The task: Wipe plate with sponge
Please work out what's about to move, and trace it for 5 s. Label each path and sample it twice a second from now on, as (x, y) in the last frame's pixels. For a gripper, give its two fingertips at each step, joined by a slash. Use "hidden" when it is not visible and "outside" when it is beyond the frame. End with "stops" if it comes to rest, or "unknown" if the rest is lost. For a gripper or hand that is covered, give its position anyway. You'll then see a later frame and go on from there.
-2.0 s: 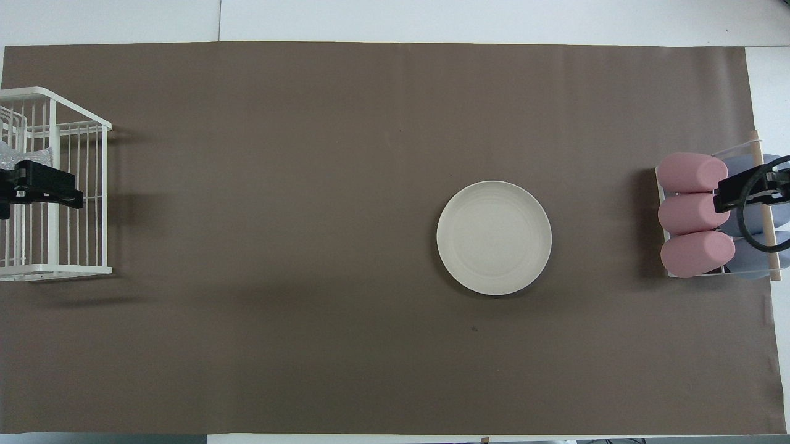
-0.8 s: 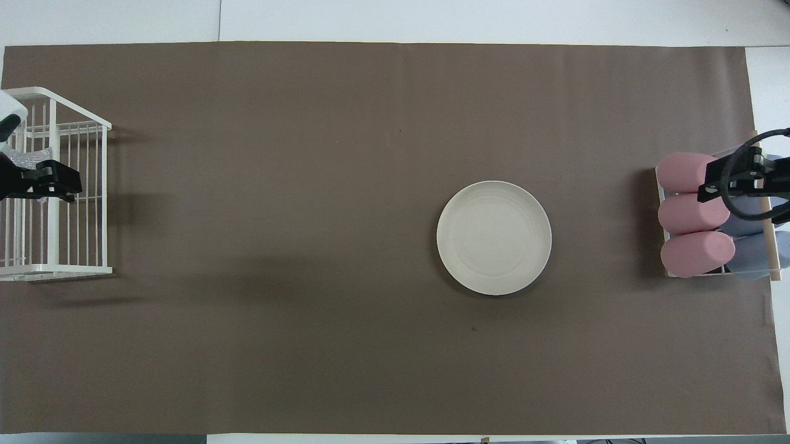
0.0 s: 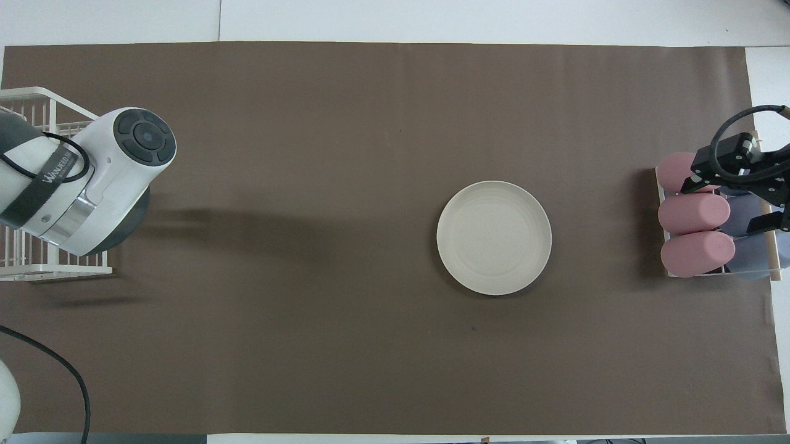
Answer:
silver mesh sponge: hidden hidden hidden hidden hidden hidden (23, 176) (124, 180) (191, 205) (250, 229) (291, 245)
robot's left gripper: (87, 184)/(23, 184) (79, 179)/(16, 175) (63, 176)/(14, 172) (42, 175)/(31, 174) (37, 173)/(34, 173) (3, 150)/outside (17, 164)/(14, 165) (102, 171)/(100, 173) (171, 204)/(170, 205) (233, 230)/(233, 231) (282, 243)/(282, 244)
robot's right gripper: (749, 223)/(687, 187) (748, 224)/(685, 188) (748, 239)/(684, 202) (738, 259)/(700, 196) (712, 258)/(678, 193) (640, 255)/(629, 186) (540, 267)/(542, 200) (451, 262)/(455, 198) (397, 263)/(417, 202) (377, 266)/(394, 203) (357, 268)/(371, 204)

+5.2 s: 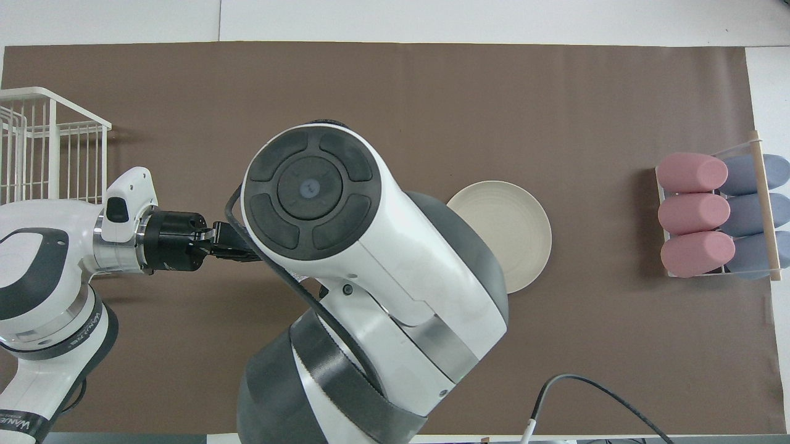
silver mesh sponge: hidden hidden hidden hidden hidden hidden (404, 219) (459, 214) (491, 223) (483, 231) (482, 231)
robot's left gripper: (295, 244)/(295, 245) (301, 249)/(302, 250) (302, 251)/(302, 252) (303, 252)/(303, 253) (304, 254)/(304, 255) (303, 254)/(309, 262) (290, 250)/(297, 261) (271, 228)/(256, 244) (184, 211)/(139, 225) (101, 214)/(32, 221) (86, 216)/(15, 225)
robot's right gripper: (347, 273)/(361, 208) (347, 271)/(355, 207) (350, 284)/(351, 221) (350, 286)/(345, 233) (347, 260)/(346, 252) (356, 250)/(356, 243) (417, 224)/(416, 218) (469, 217)/(469, 212) (505, 228)/(505, 223) (494, 233)/(494, 228) (496, 233)/(496, 228)

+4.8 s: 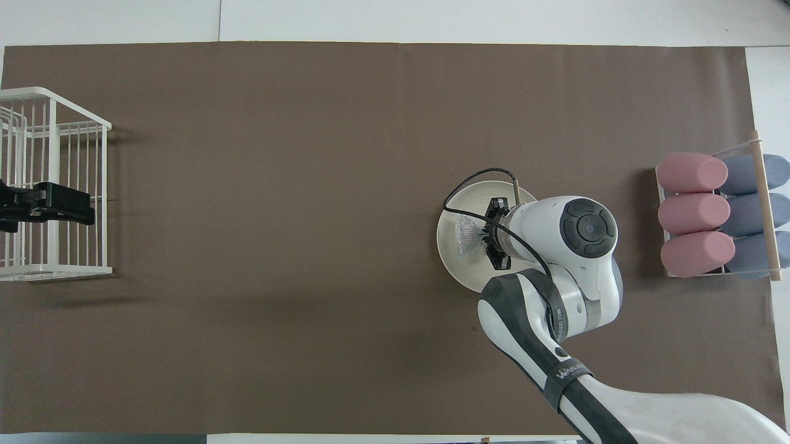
silver mesh sponge: (472, 233) (499, 227) (479, 231) (472, 231) (505, 223) (485, 228) (449, 235) (417, 234) hidden hidden hidden
robot's left gripper: (85, 216)/(13, 224) (99, 215)/(32, 223) (113, 212)/(49, 224) (122, 207)/(60, 226) (124, 191)/(62, 211) (137, 188)/(75, 207) (137, 183)/(75, 201) (156, 188)/(97, 206) (201, 193)/(161, 218) (238, 210)/(216, 230) (274, 240)/(267, 249)
robot's right gripper: (484, 236)/(484, 231) (513, 228)/(513, 223) (484, 234)/(484, 229) (464, 237)/(464, 232) (519, 223)/(519, 219) (485, 233)/(485, 228) (458, 240)/(459, 235) (438, 231)/(438, 226) (379, 278)/(379, 271) (367, 278)/(368, 271) (368, 278)/(369, 271)

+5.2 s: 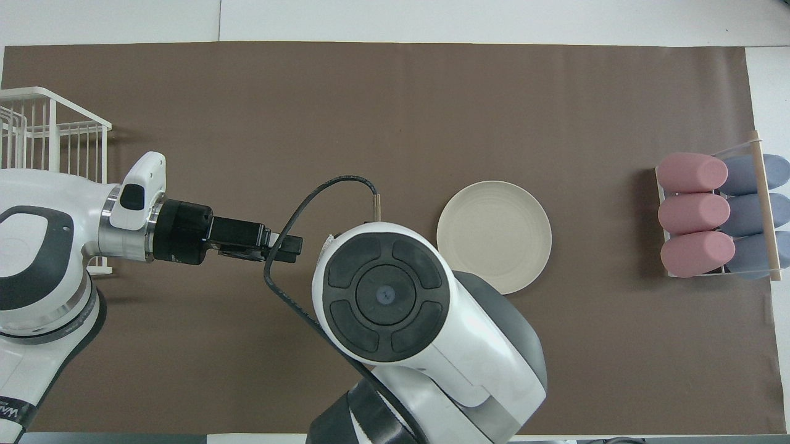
silver mesh sponge: hidden hidden hidden hidden (352, 271) (336, 265) (269, 246) (182, 236) (84, 228) hidden (18, 185)
robot's left gripper: (296, 244)/(292, 253) (330, 262)/(323, 268) (333, 270)/(332, 271) (333, 271)/(332, 272) (332, 270)/(332, 271) (315, 264)/(314, 264) (259, 243)/(257, 244) (175, 234)/(173, 234) (80, 218)/(76, 218) (24, 190)/(19, 190) (16, 181)/(12, 180)
robot's right gripper: (368, 277)/(369, 271) (369, 276)/(370, 270) (369, 276)/(370, 270) (369, 278)/(370, 267) (373, 293)/(383, 237) (447, 256)/(446, 194) (620, 220)/(590, 159) (770, 224)/(710, 175) outside/(726, 211) outside/(722, 215) outside/(734, 217)

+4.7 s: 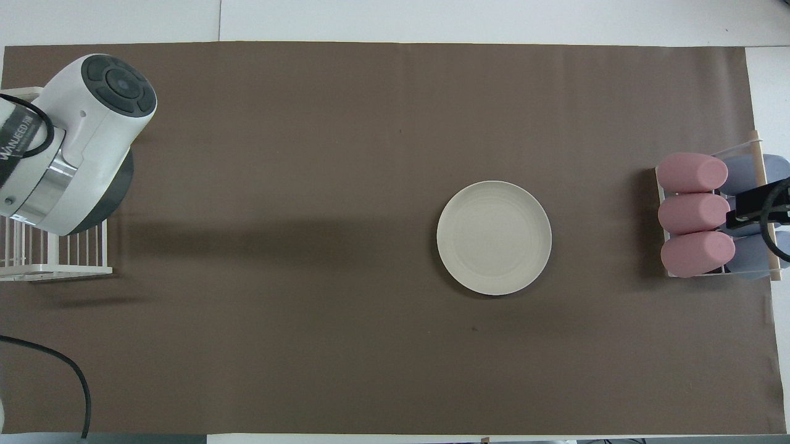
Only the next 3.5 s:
silver mesh sponge: hidden (19, 185) (22, 181) (23, 179) (27, 180) (30, 180) (28, 175) (27, 169)
robot's left gripper: (6, 184)/(2, 184) (27, 179)/(23, 179) (40, 180)/(37, 180) (62, 177)/(26, 176) (88, 168)/(24, 172) (91, 144)/(27, 166) (85, 195)/(14, 212) (87, 217)/(20, 228)

